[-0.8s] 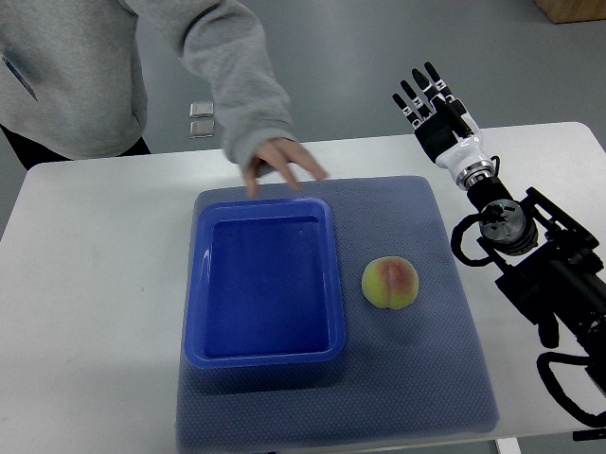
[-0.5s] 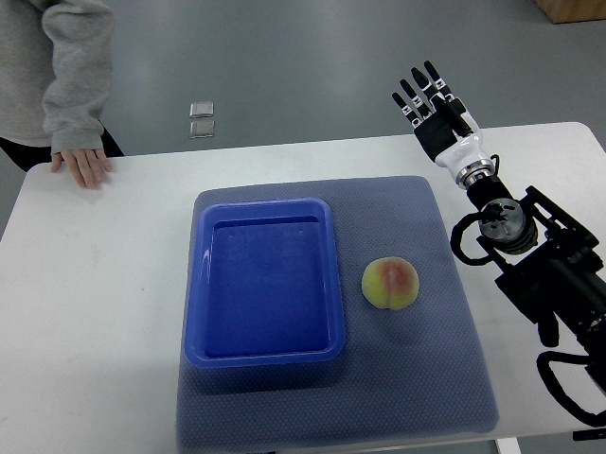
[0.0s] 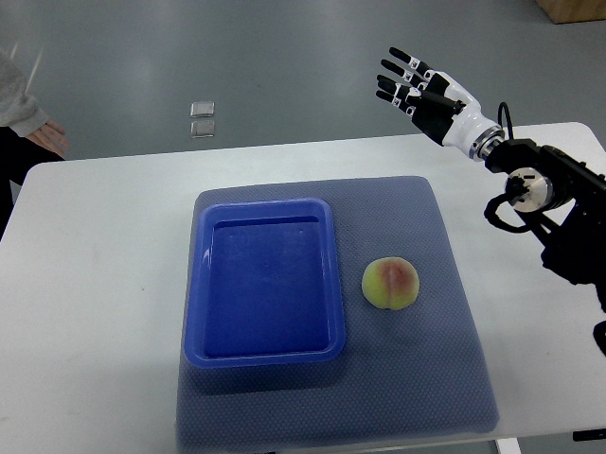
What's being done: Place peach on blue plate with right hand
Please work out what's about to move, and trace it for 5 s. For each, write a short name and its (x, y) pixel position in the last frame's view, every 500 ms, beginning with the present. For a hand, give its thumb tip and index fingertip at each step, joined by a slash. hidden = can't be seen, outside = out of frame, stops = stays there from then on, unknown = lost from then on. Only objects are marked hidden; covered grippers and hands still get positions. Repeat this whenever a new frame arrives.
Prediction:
yellow-red peach: (390, 283) (390, 283) (390, 283) (390, 283) (389, 284) (391, 260) (392, 149) (302, 162) (237, 269) (238, 280) (238, 280)
right robot hand: (409, 96)/(391, 50) (416, 225)/(366, 175) (415, 264)/(360, 218) (411, 289)/(362, 238) (404, 308)/(363, 257) (396, 281)/(363, 242) (398, 171)/(359, 128) (307, 184)/(273, 141) (240, 288)/(210, 252) (259, 291)/(218, 239) (317, 124)/(301, 57)

